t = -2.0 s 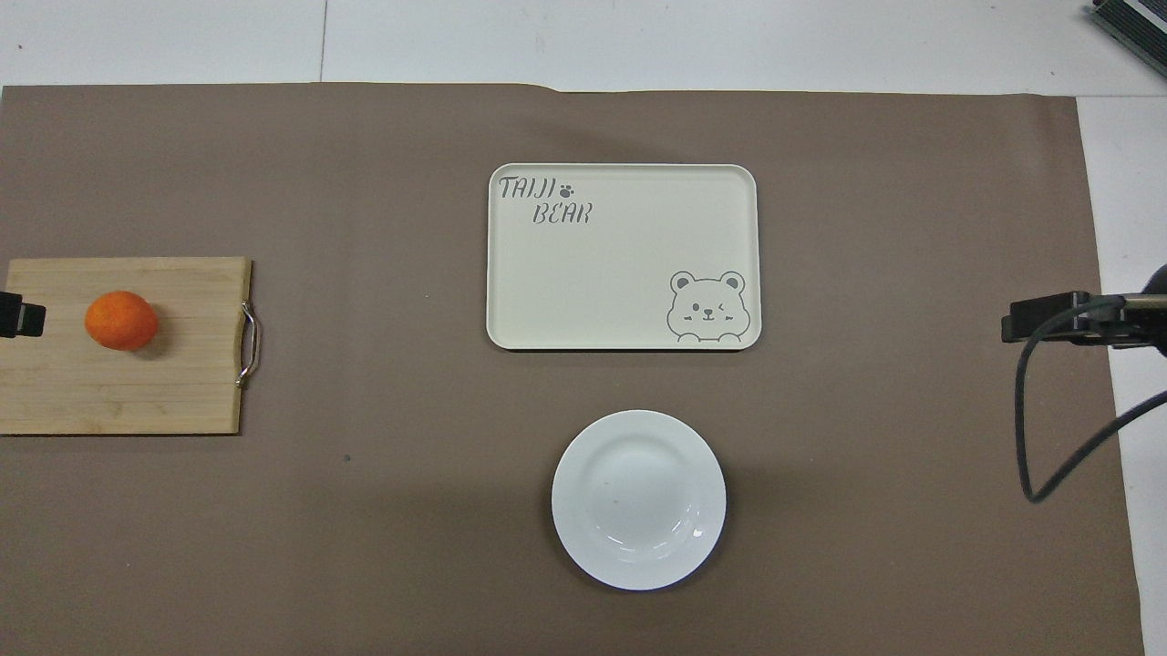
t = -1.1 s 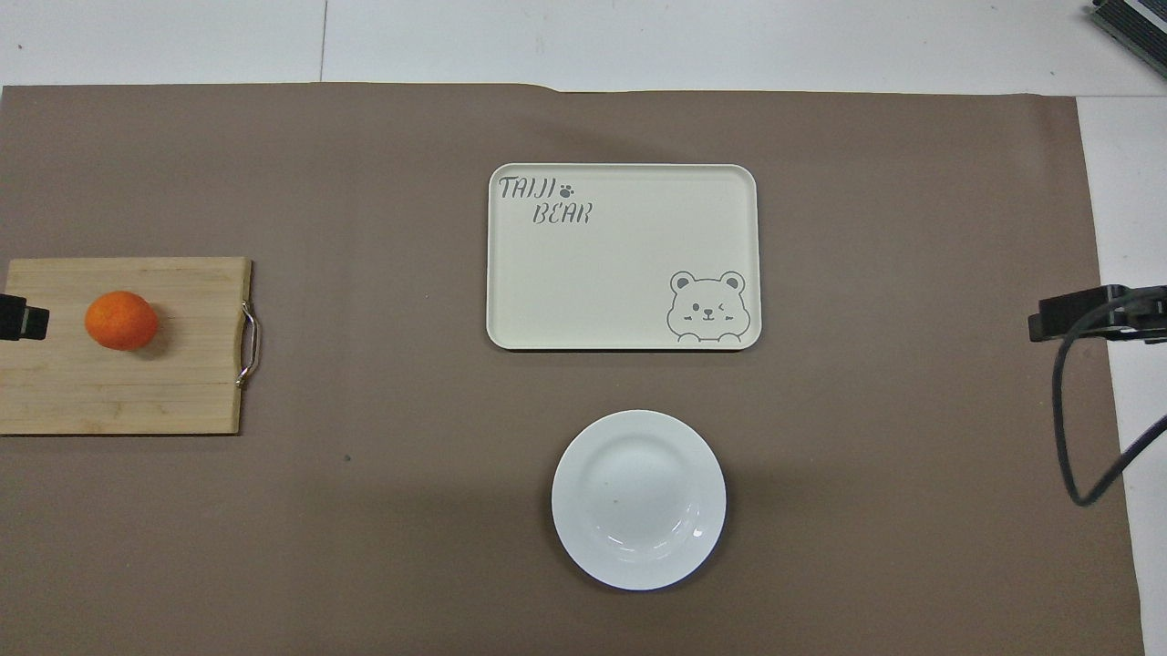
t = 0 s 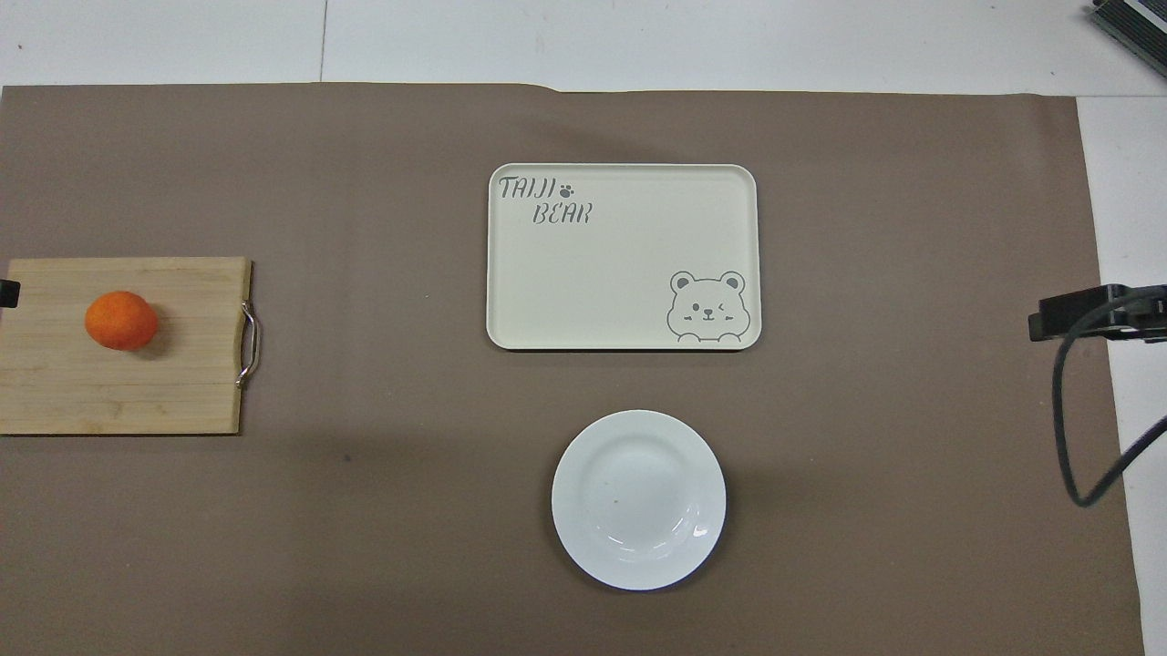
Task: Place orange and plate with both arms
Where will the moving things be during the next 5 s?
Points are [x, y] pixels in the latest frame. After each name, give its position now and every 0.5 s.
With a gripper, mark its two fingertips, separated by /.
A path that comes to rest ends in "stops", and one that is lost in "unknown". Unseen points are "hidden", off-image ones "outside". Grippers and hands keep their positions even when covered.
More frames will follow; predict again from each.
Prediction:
orange: [120, 321] [120, 321] [120, 321] [120, 321] [143, 323] [248, 350] [442, 414] hidden hidden [644, 521] [646, 514]
robot's left gripper: outside [54, 290]/outside [125, 294]/[53, 281] [144, 319]/[81, 306] [152, 319]/[98, 303] [268, 352]/[221, 323] [466, 407]/[414, 382] [625, 482]/[573, 457] [672, 523]/[622, 498] [638, 470]/[567, 445] [430, 388]/[348, 362]

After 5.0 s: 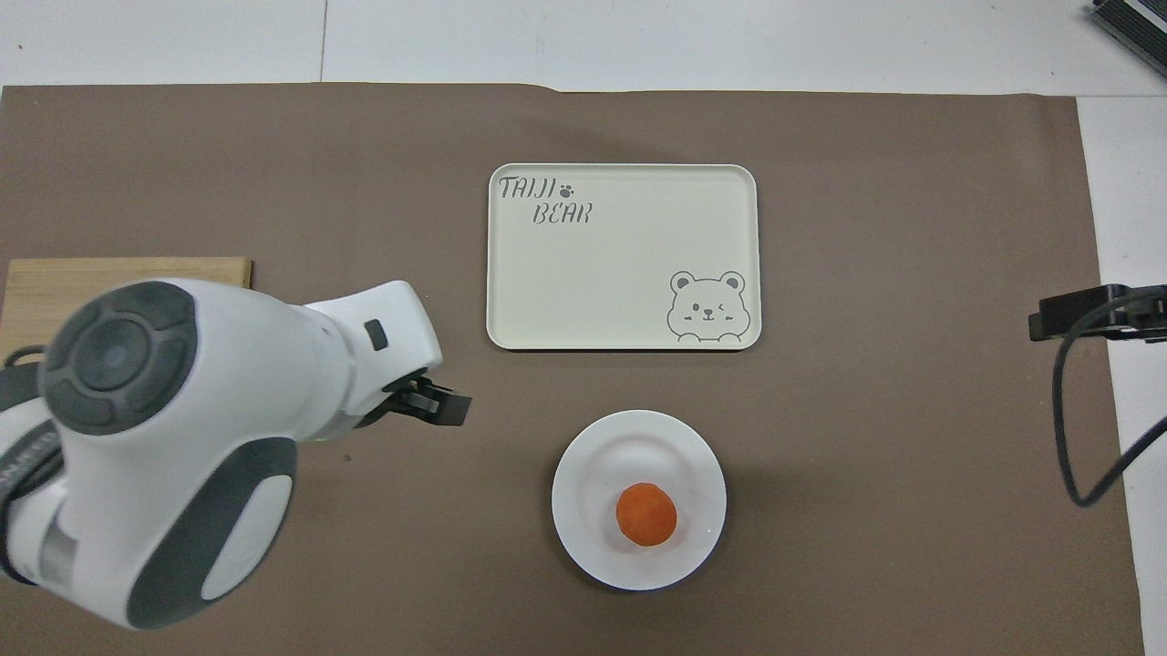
robot's left gripper: [448, 397]/[367, 370] [254, 329]/[156, 310] [138, 318]/[31, 294] [104, 316]/outside [87, 314]/outside [72, 317]/outside stops
robot's right gripper: [1148, 330]/[1040, 328] [1137, 335]/[1032, 333] [966, 334]/[887, 332] [822, 355]/[758, 352] [761, 409]/[710, 400] [741, 442]/[699, 431] [739, 465]/[699, 454] [730, 488]/[694, 474] [730, 502]/[694, 487] [726, 508]/[690, 492] [710, 513]/[680, 501]

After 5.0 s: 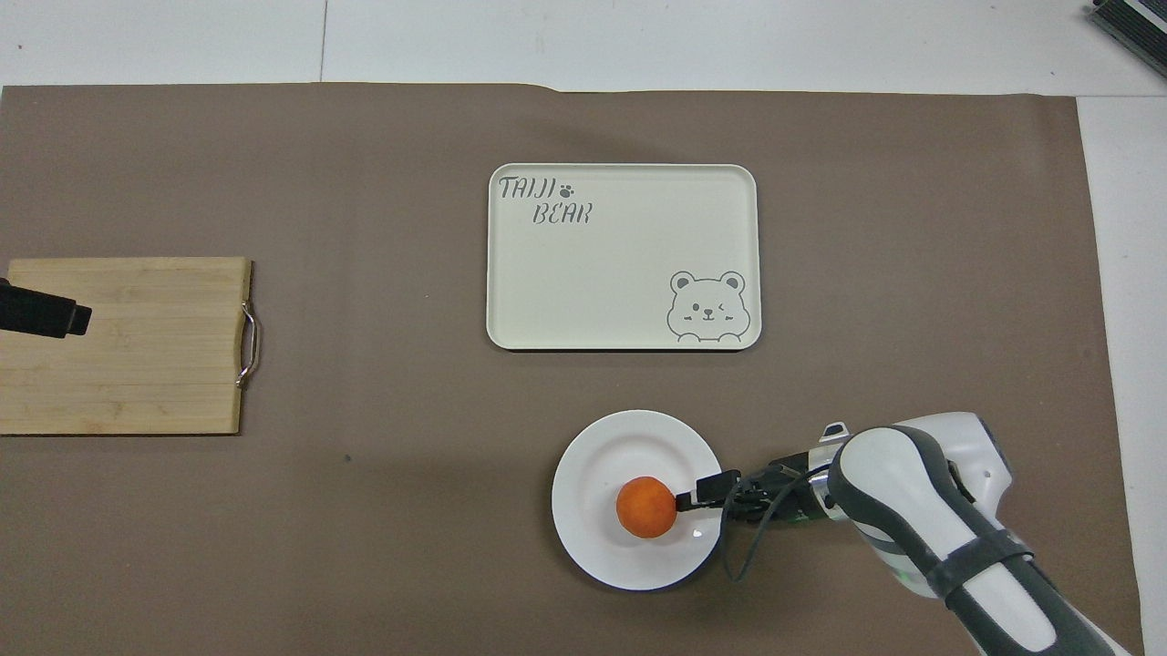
orange: [645, 507] [632, 507] [621, 510] [630, 533] [616, 513] [648, 491] [642, 436] [646, 369] [641, 304] [643, 258] [622, 246]
white round plate: [638, 499] [626, 498] [628, 496] [633, 492] [636, 478] [638, 452] [641, 394] [642, 329] [643, 267] [645, 224] [626, 213]
robot's right gripper: [709, 514]/[680, 502] [694, 513]/[687, 510] [694, 506]/[692, 506] [698, 499]/[696, 499] [703, 490]/[702, 490] [704, 469]/[703, 469] [710, 415]/[709, 415] [708, 358]/[707, 357] [708, 297]/[707, 295] [706, 255]/[705, 253] [687, 242]/[686, 240]

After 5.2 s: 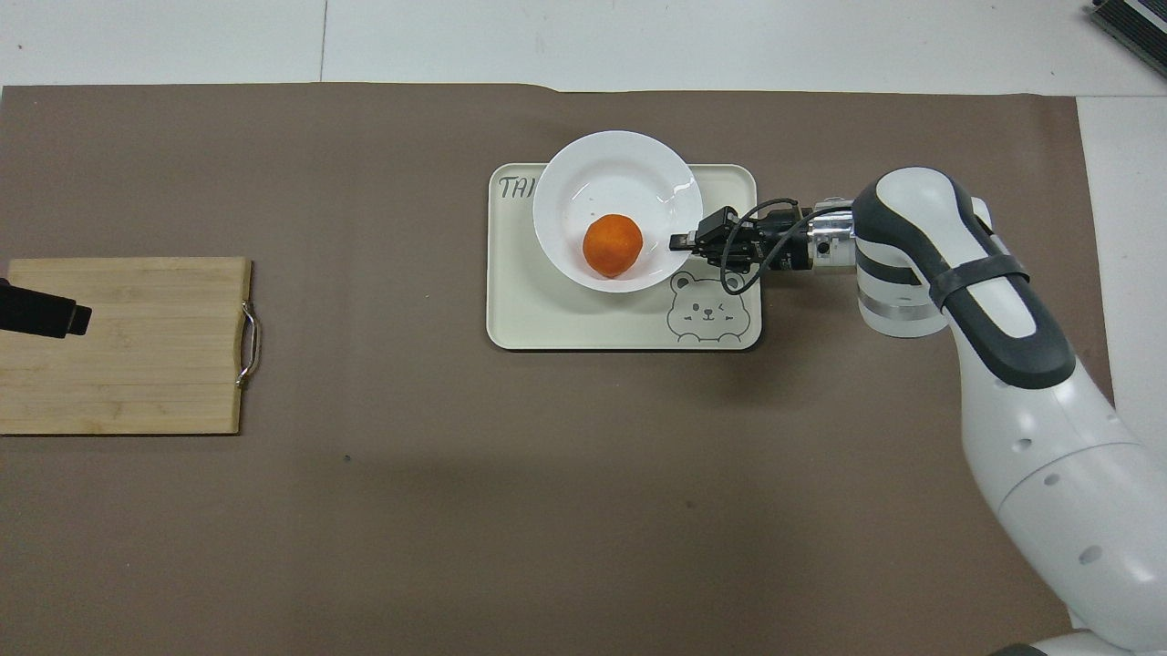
orange: [613, 244] [607, 251] [606, 268] [608, 277] stops
white round plate: [618, 211] [608, 219] [611, 235] [613, 244] stops
robot's right gripper: [672, 247]/[671, 245] [663, 251]/[662, 249] [671, 264]/[669, 263] [671, 274]/[670, 272] [688, 285]/[673, 273] [759, 272]/[714, 264] [832, 258]/[772, 257] [871, 270]/[802, 263] [921, 285]/[842, 275] [1022, 298]/[932, 282] [1156, 346]/[1054, 321]

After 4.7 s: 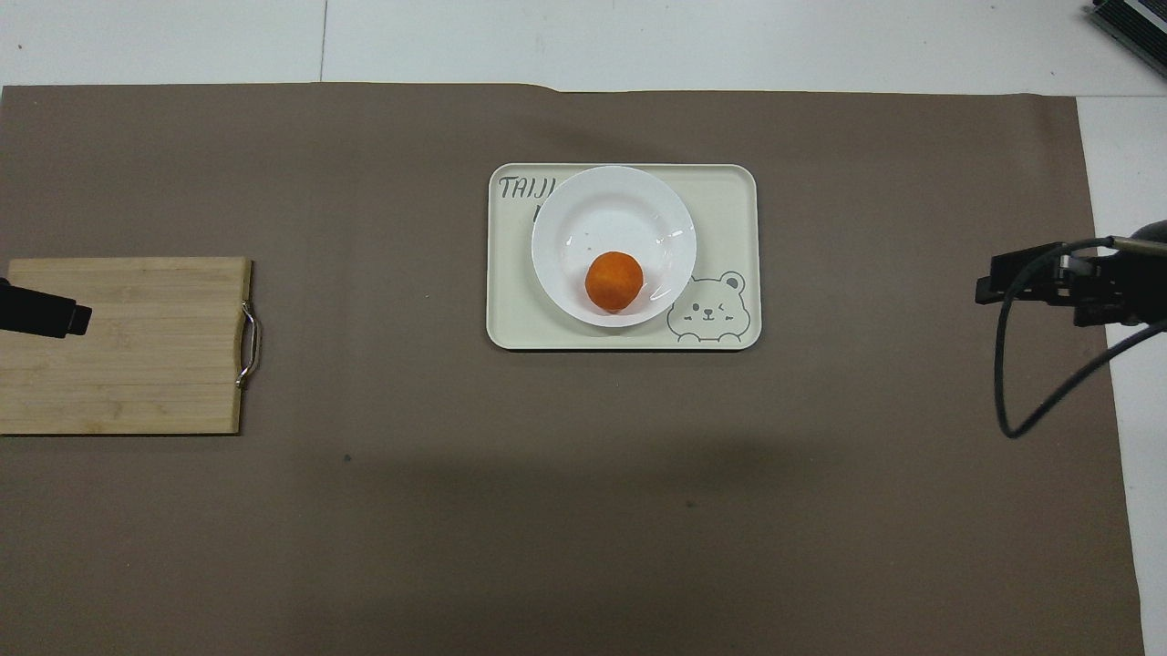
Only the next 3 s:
robot's right gripper: [1077, 313]/[984, 292] outside/[1092, 345] outside/[1129, 362] outside/[1072, 365] outside/[1072, 362] outside/[1085, 361] outside/[1086, 347]

